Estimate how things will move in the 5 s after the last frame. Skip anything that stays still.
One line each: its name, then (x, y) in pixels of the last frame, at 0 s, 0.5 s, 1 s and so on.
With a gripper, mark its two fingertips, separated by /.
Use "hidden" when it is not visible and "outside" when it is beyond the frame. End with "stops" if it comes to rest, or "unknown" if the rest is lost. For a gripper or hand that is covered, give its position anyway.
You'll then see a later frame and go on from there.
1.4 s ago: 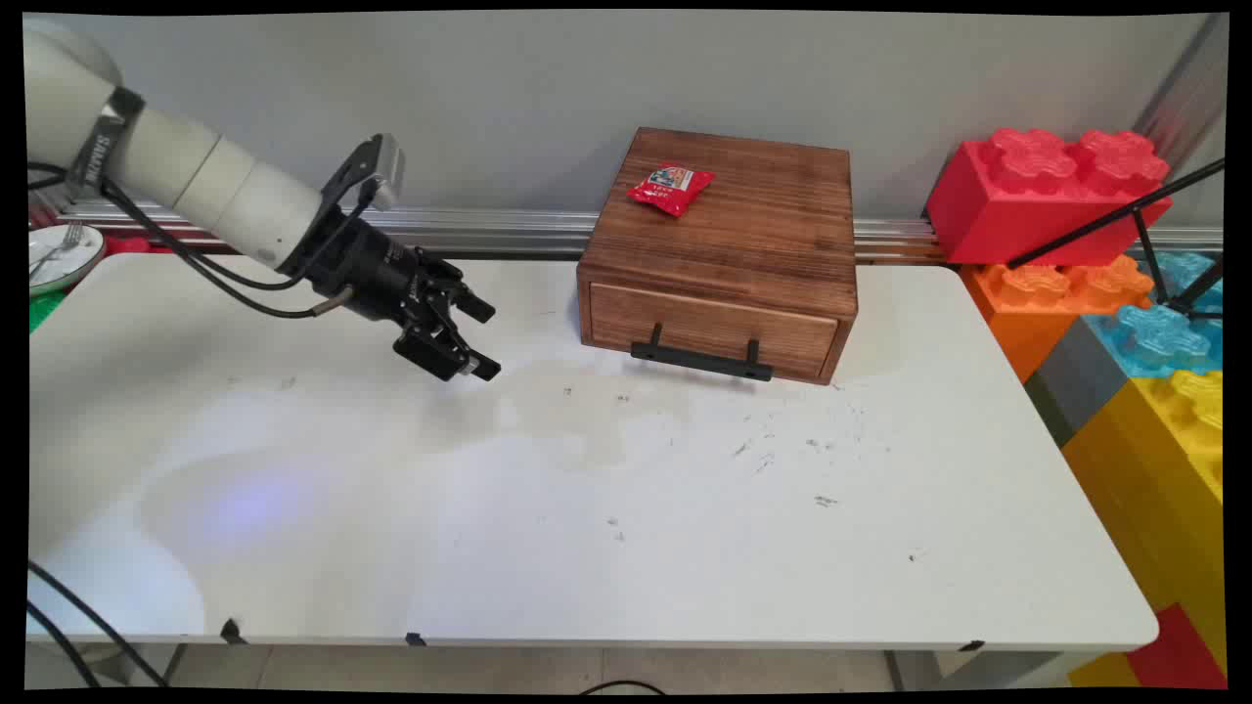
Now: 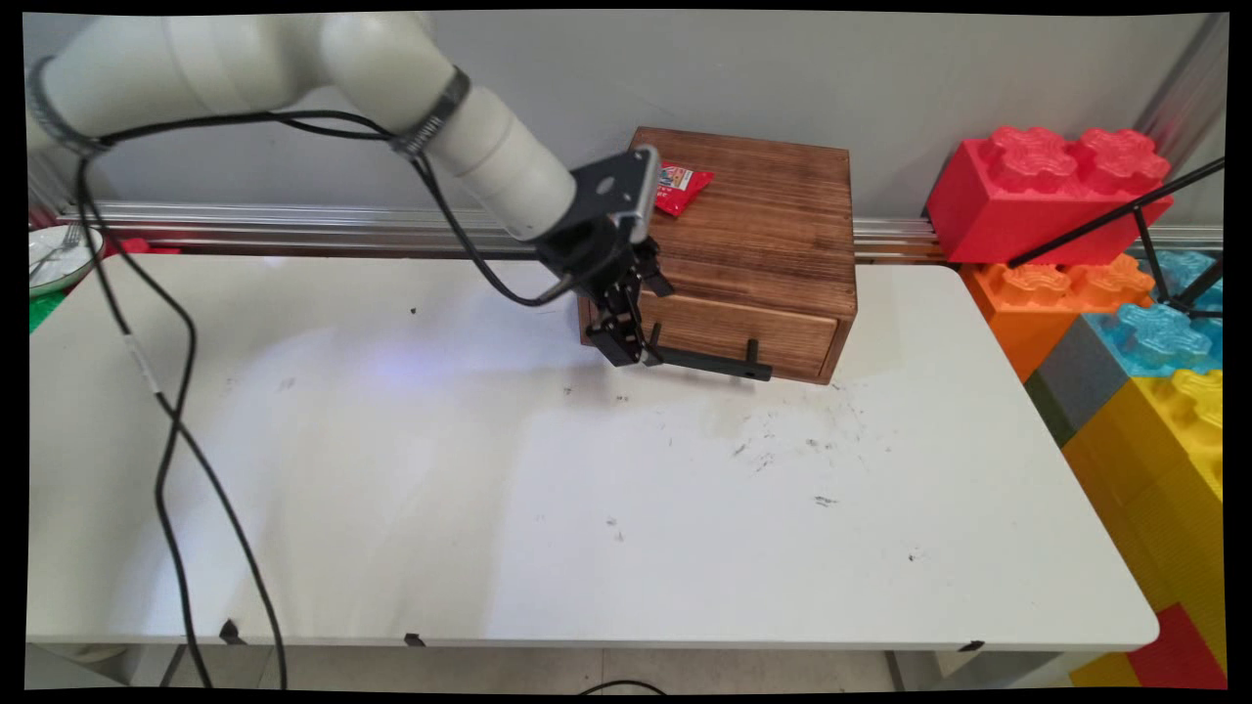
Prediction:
wooden drawer with black handle: (714, 280) (714, 280) (714, 280) (714, 280) (713, 285) (712, 290) (711, 304) (709, 322) (705, 345) (701, 371) (698, 393)
blue snack packet: hidden hidden hidden hidden hidden hidden hidden (696, 338) (693, 356) (687, 383) (682, 408)
orange and green snack bag: hidden hidden hidden hidden hidden hidden hidden (734, 311) (732, 327) (729, 351) (726, 374)
black robot gripper: (671, 291)/(657, 360) (686, 318)/(668, 384) (698, 333)/(682, 399) (706, 355)/(691, 416) (705, 364)/(693, 429) (705, 372)/(696, 443) (700, 395)/(693, 470) (693, 424)/(687, 503) (684, 459)/(679, 542) (672, 497)/(668, 585) (664, 531)/(662, 624)

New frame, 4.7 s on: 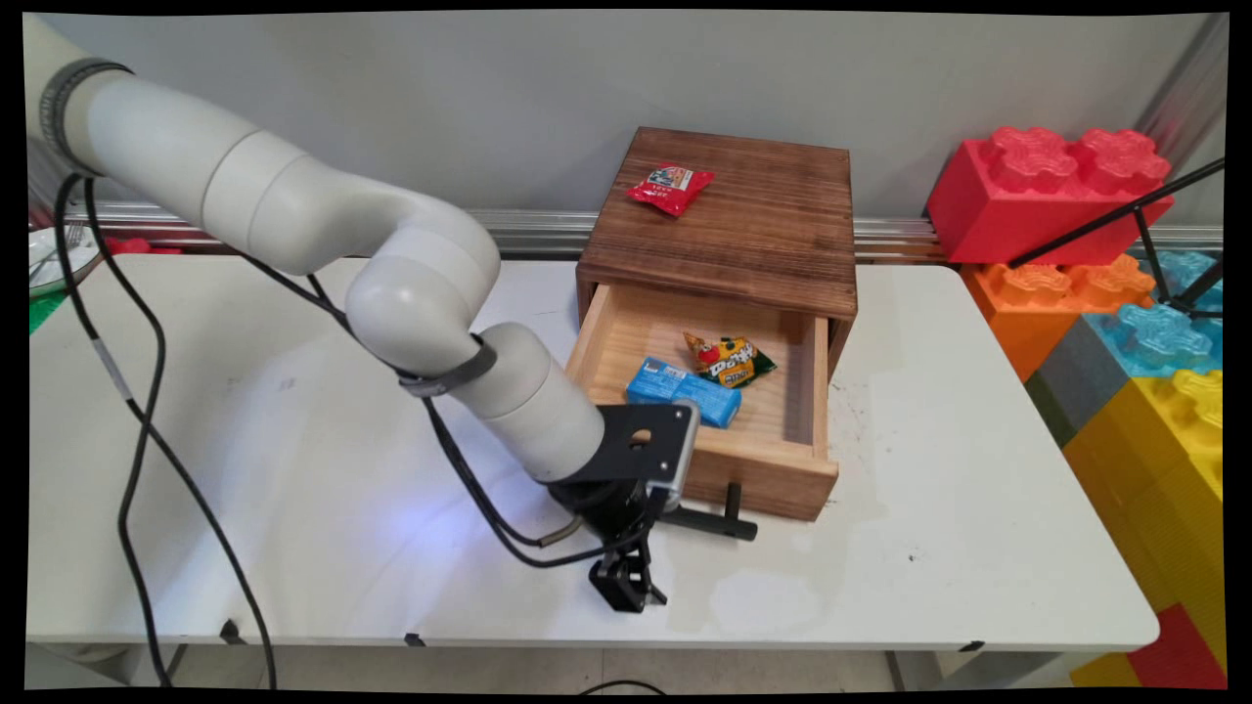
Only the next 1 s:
wooden drawer with black handle: (700, 379) (696, 400) (692, 417)
blue snack packet: (685, 393) (680, 416) (675, 434)
orange and green snack bag: (728, 360) (726, 381) (724, 397)
black robot gripper: (667, 510)/(663, 600) (663, 541)/(661, 636) (659, 565)/(659, 667)

